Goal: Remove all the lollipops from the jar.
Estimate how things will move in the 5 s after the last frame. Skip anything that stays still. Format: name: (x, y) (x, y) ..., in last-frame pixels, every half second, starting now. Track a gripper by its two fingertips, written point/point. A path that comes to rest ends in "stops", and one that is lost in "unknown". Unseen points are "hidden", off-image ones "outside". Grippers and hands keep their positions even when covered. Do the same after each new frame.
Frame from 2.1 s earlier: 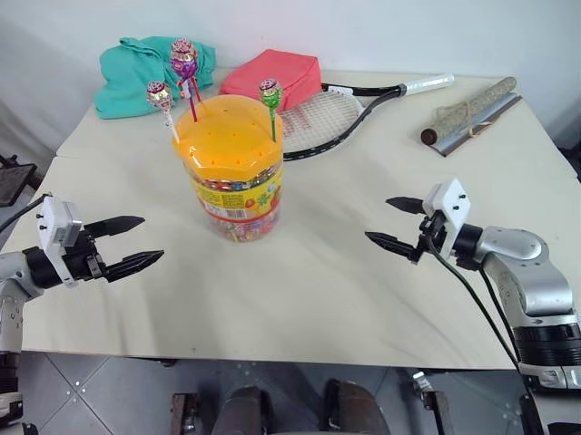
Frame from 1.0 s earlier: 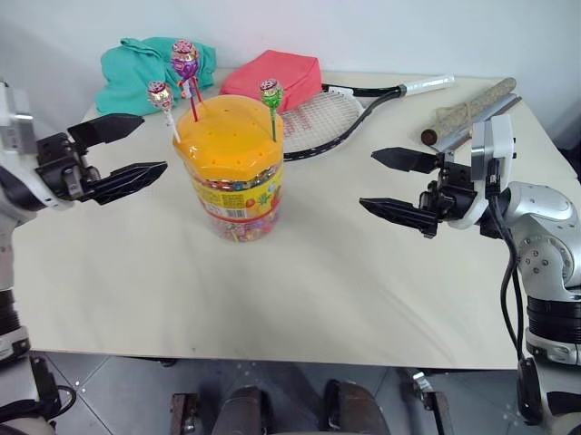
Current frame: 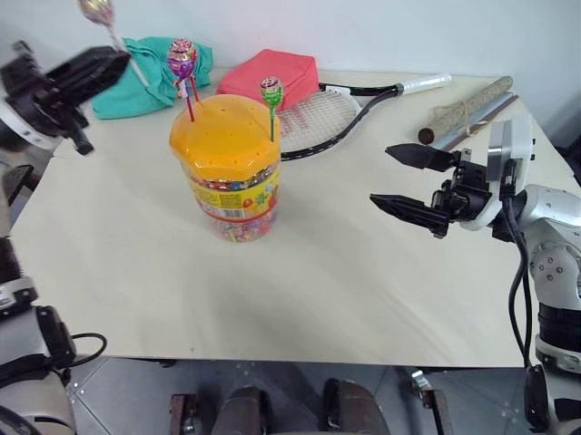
white lollipop: (110, 33) (91, 173) (92, 250) (91, 260) (94, 257) (98, 254) stops
purple lollipop: (187, 78) (187, 78) (187, 78) (187, 78) (187, 78) (180, 56) (150, 40) (91, 163) (92, 213) (92, 219) (92, 219)
red lollipop: (188, 64) (188, 64) (188, 64) (188, 64) (188, 64) (190, 62) (195, 56) (196, 56) (202, 54) stops
green lollipop: (271, 102) (271, 102) (271, 102) (271, 102) (274, 100) (276, 98) (276, 98) (277, 98) (279, 98) (280, 98) (283, 98)
left gripper: (123, 51)/(131, 55) (96, 184)/(100, 187) (101, 245)/(104, 249) (128, 156)/(147, 177) (175, 96)/(194, 124) (198, 66)/(208, 84) (164, 43)/(171, 48) (99, 172)/(103, 177) (101, 204)/(103, 210) (136, 148)/(146, 159) (186, 56)/(212, 89)
right gripper: (384, 150)/(369, 196) (392, 144)/(384, 193) (387, 142)/(380, 191) (392, 139)/(383, 187) (409, 135)/(395, 186) (423, 134)/(405, 186) (422, 132)/(405, 183) (410, 128)/(394, 178) (403, 129)/(389, 179) (405, 129)/(390, 179) (419, 130)/(401, 180)

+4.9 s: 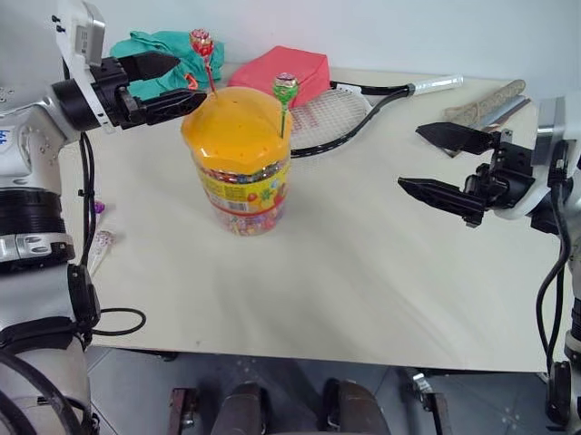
white lollipop: (98, 254) hidden hidden (94, 255) (94, 255) (94, 255) (93, 256) (86, 261) (78, 267) (82, 264) (85, 262)
purple lollipop: (92, 219) hidden hidden (88, 221) (88, 221) (88, 221) (86, 222) (77, 226) (68, 232) (72, 230) (76, 228)
red lollipop: (202, 54) (205, 54) (208, 45) (137, 22) (126, 197) (133, 202) (129, 204) (124, 206) (115, 210) (119, 208) (123, 207)
green lollipop: (284, 98) (281, 98) (284, 97) (272, 97) (272, 97) (272, 97) (271, 97) (262, 98) (262, 93) (316, 60) (369, 27)
left gripper: (181, 60)/(208, 94) (205, 42)/(228, 68) (214, 47)/(221, 53) (143, 19)/(147, 24) (131, 197)/(133, 202) (143, 197)/(147, 203) (128, 154)/(137, 167) (105, 126)/(125, 170) (87, 165)/(103, 220) (79, 160)/(94, 217) (70, 155)/(86, 213)
right gripper: (415, 130)/(398, 179) (436, 132)/(413, 182) (446, 130)/(418, 179) (440, 124)/(415, 173) (424, 125)/(402, 176) (421, 124)/(400, 175) (399, 123)/(379, 171) (318, 103)/(299, 145) (277, 88)/(262, 124) (315, 63)/(305, 83) (352, 37)/(348, 43)

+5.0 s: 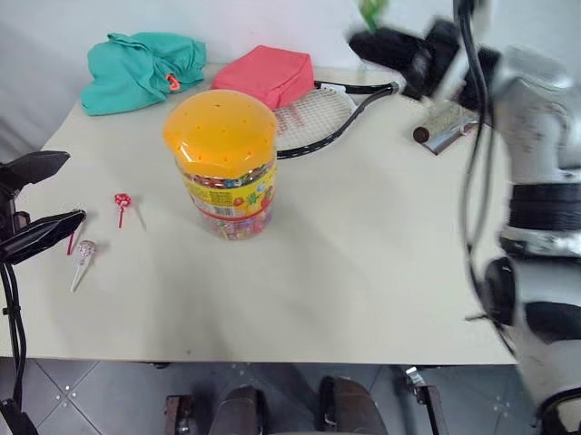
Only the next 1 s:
green lollipop: (369, 27) (415, 149) (445, 239)
left gripper: (70, 155)/(86, 213) (86, 163)/(101, 217) (102, 173)/(116, 222)
right gripper: (352, 37)/(348, 43) (400, 152)/(395, 157) (429, 237)/(424, 240)

